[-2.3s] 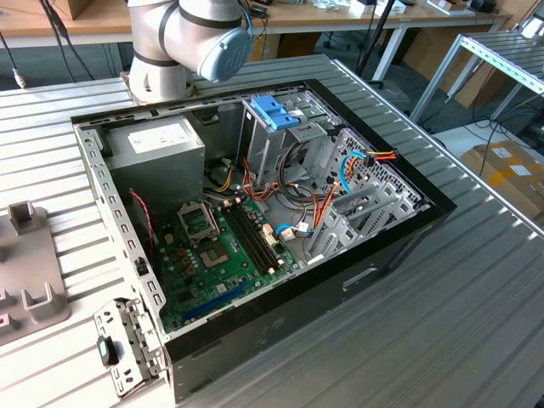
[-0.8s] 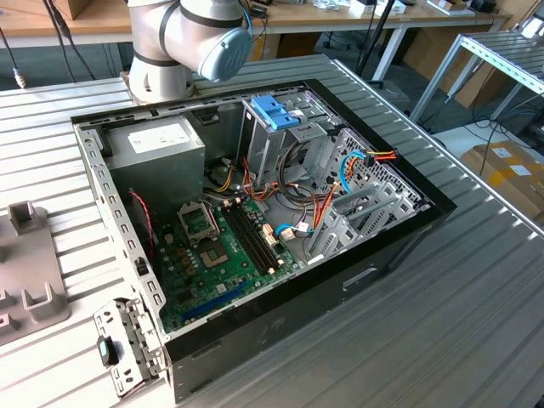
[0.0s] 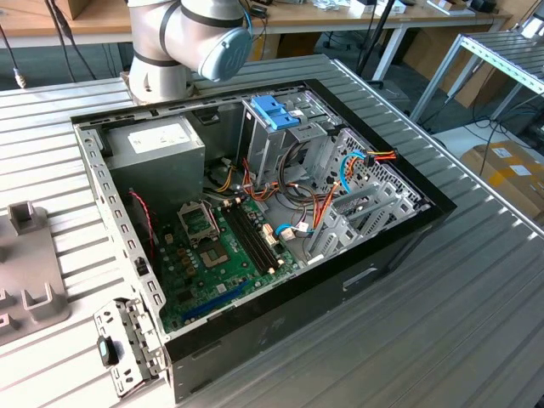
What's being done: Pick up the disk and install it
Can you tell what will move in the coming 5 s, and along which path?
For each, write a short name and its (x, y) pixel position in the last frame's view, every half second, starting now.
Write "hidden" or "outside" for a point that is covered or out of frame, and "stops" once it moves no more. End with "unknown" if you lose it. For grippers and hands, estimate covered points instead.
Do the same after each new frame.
hard disk in blue caddy: hidden hidden hidden hidden hidden (1, 88) (2, 84) (2, 81) (3, 78) (5, 73) (6, 69)

